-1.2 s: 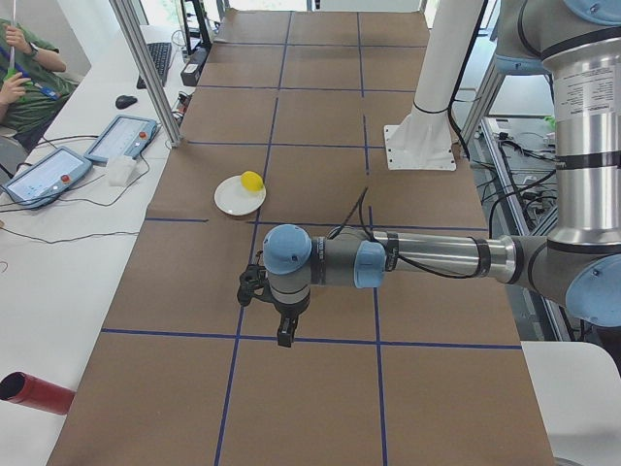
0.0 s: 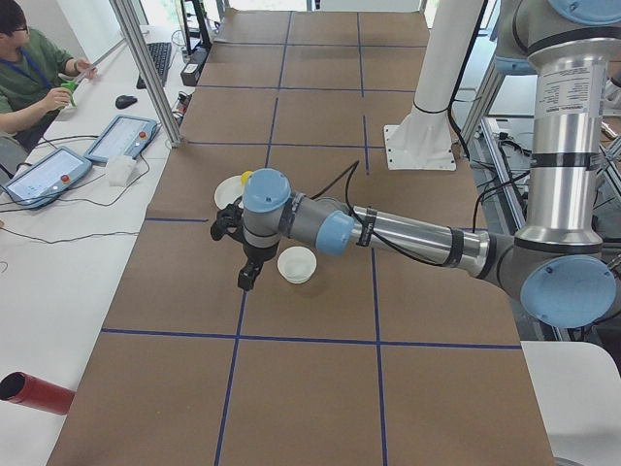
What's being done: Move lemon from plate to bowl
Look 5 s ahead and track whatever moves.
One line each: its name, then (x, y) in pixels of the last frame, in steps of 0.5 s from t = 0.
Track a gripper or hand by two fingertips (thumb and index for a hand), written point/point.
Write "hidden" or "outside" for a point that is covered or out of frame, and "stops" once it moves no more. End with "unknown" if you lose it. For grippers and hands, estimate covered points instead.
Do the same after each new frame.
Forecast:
yellow lemon: (251, 181) (251, 181) (251, 181) (252, 181) (252, 181) (253, 182) (250, 183) (240, 185) (240, 194) (253, 215) (266, 236)
robot gripper: (244, 290)/(252, 278) (237, 243)/(244, 232) (231, 196)/(236, 187) (233, 189)/(239, 180) (237, 189)/(245, 180) (241, 190)/(251, 181) (242, 192)/(251, 183) (234, 195)/(240, 185) (237, 205)/(240, 194) (256, 227)/(256, 214) (274, 249)/(271, 235)
hand in image (no watch) on the left: (67, 89)/(73, 94) (66, 95)/(72, 102) (65, 101)/(71, 109) (65, 102)/(71, 111) (66, 103)/(71, 111) (66, 103)/(71, 110) (66, 100)/(71, 107) (67, 94)/(73, 100) stops
hand in image (with wristwatch) on the right: (88, 63)/(96, 70) (103, 53)/(110, 55) (117, 43)/(125, 40) (118, 37)/(126, 33) stops

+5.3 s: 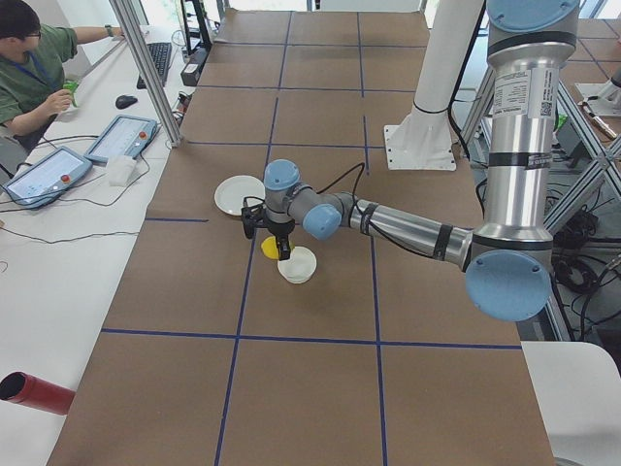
yellow lemon: (273, 248) (283, 252) (292, 256) (300, 259) (302, 260) hidden hidden hidden hidden hidden hidden
reacher tool with green handle: (103, 59) (103, 59) (102, 59) (98, 57) (75, 45) (70, 76) (75, 129) (79, 181) (85, 183) stops
robot gripper: (284, 260)/(279, 246) (294, 265)/(290, 250) (301, 268)/(297, 254) (303, 270)/(299, 255) (290, 277)/(292, 262) (287, 297)/(291, 282) (289, 324)/(293, 309) (290, 351)/(294, 336) stops
hand in image (no watch) on the left: (67, 90)/(74, 95) (66, 90)/(73, 95) (65, 91)/(72, 95) (63, 92)/(70, 96) (60, 91)/(65, 98) (62, 93)/(67, 100) (66, 96)/(74, 102) (71, 100)/(80, 104) (73, 105)/(83, 115) (78, 111)/(89, 122) (86, 115)/(99, 121)
hand in image (with wristwatch) on the right: (120, 34)/(127, 31) (120, 34)/(127, 31) (120, 33)/(126, 30) (117, 29)/(123, 26) (86, 11)/(93, 7) (76, 24)/(81, 23) (77, 52)/(79, 56) (78, 81)/(78, 89) stops

